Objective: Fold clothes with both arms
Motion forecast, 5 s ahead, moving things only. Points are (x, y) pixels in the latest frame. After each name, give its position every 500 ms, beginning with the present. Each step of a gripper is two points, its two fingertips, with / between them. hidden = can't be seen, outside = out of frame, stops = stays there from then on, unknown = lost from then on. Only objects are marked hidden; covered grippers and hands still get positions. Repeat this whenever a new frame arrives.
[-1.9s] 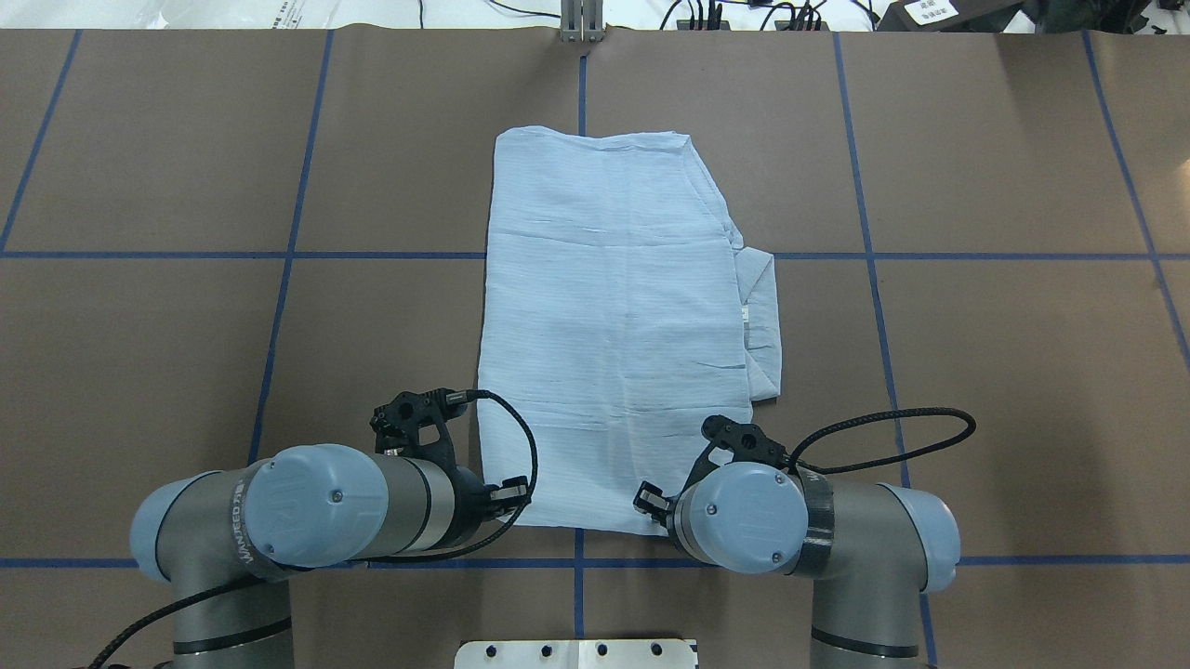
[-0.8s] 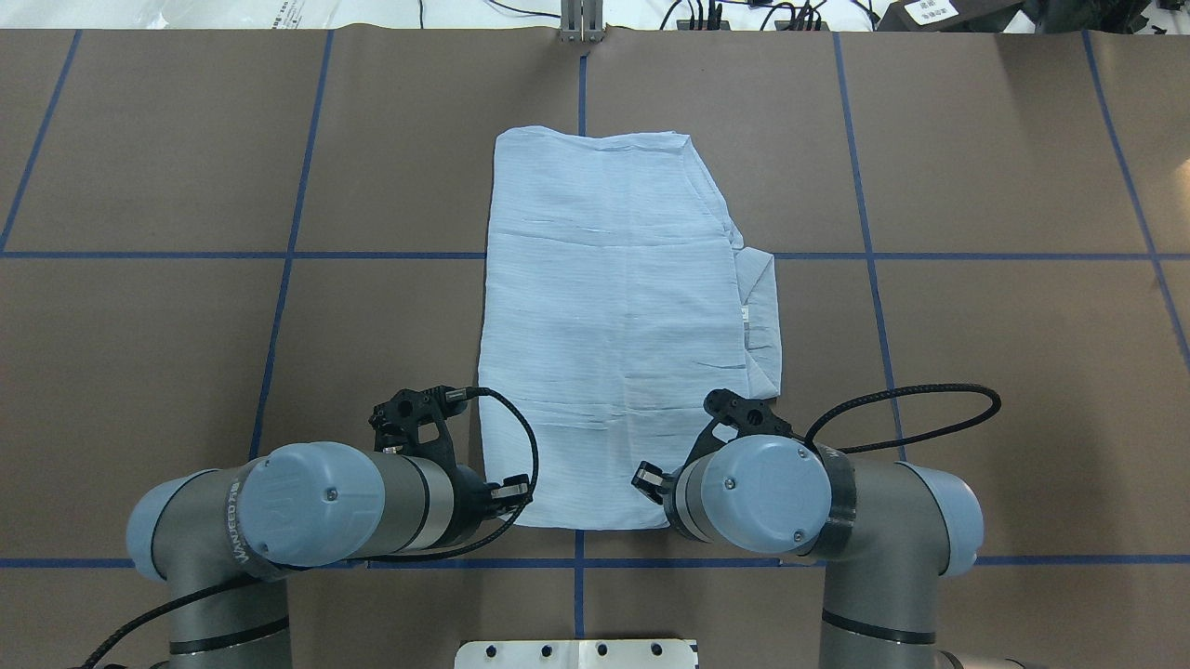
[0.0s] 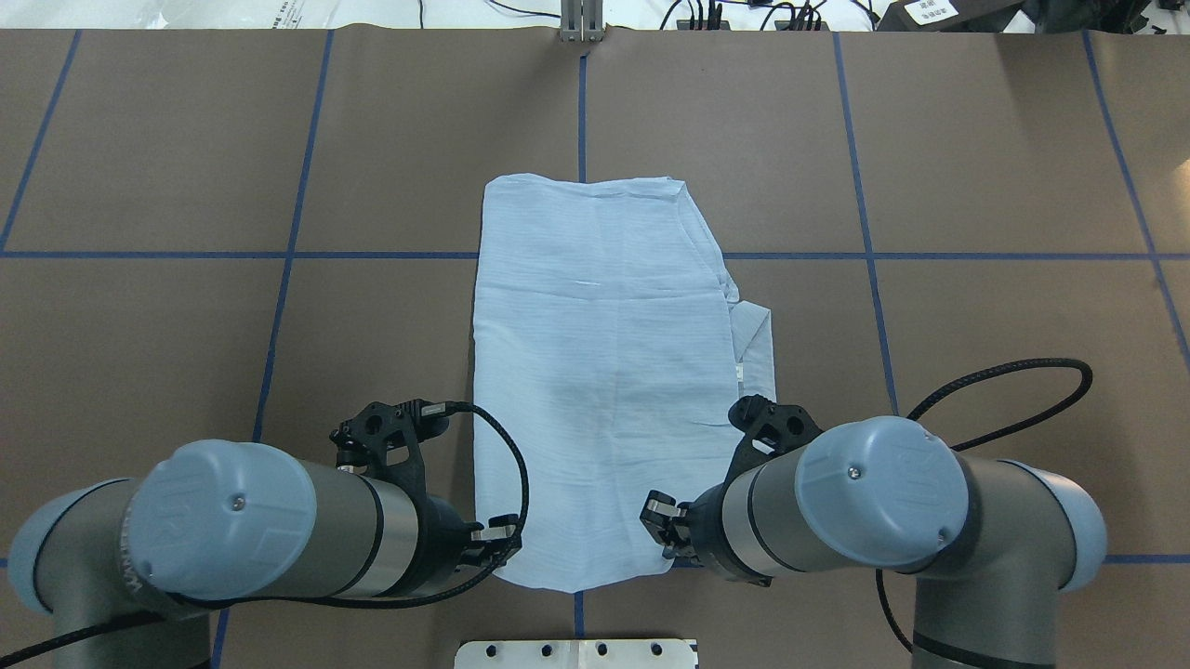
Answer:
light blue shirt: (608, 383) (594, 421) (593, 415) (597, 384) (599, 367) (596, 360) stops
robot's left gripper: (499, 549)/(500, 549) (488, 628)/(490, 628) (480, 507)/(482, 507) (477, 362)/(479, 362) (482, 290)/(483, 290) (472, 258)/(473, 257) (476, 250)/(477, 249) (454, 248)/(486, 228) (394, 244)/(452, 211) (249, 223)/(319, 213) (20, 179)/(96, 201)
robot's right gripper: (671, 545)/(672, 546) (666, 593)/(667, 594) (687, 476)/(689, 476) (683, 363)/(684, 363) (670, 295)/(671, 295) (642, 276)/(643, 276) (639, 265)/(640, 266) (611, 231)/(662, 254) (622, 211)/(689, 234) (796, 181)/(871, 176) (1026, 161)/(1098, 137)

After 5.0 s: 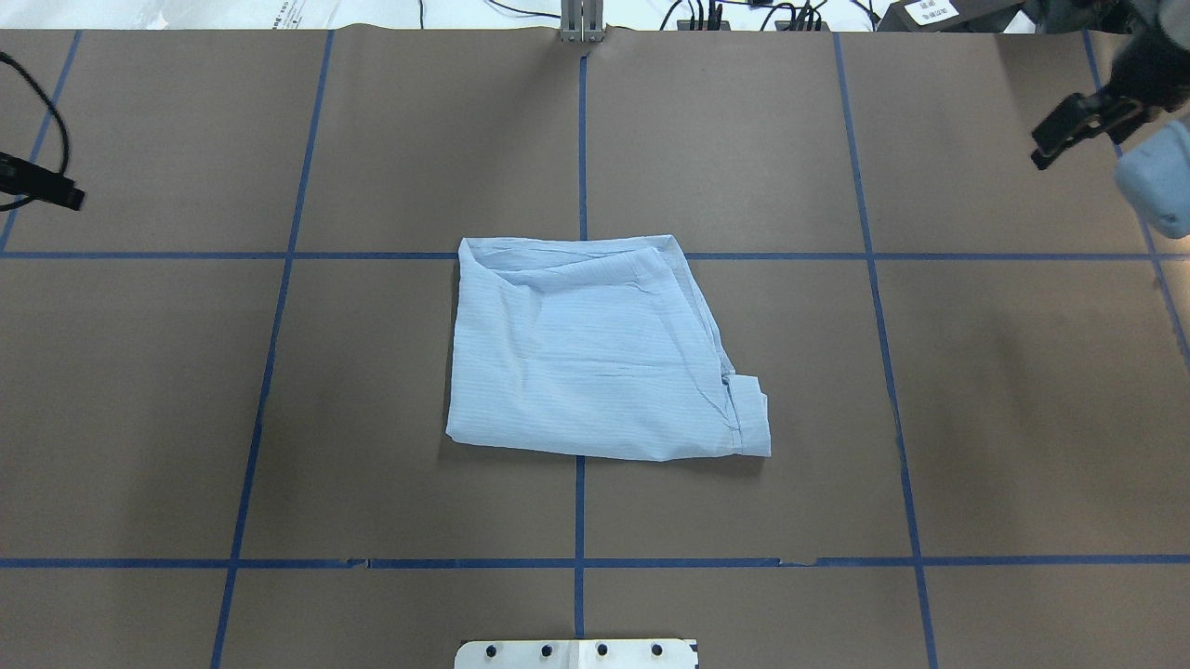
robot's left gripper: outside/(73, 200) outside outside stops
robot's right gripper: (1043, 164)/(1114, 140) outside outside outside outside outside outside outside outside stops

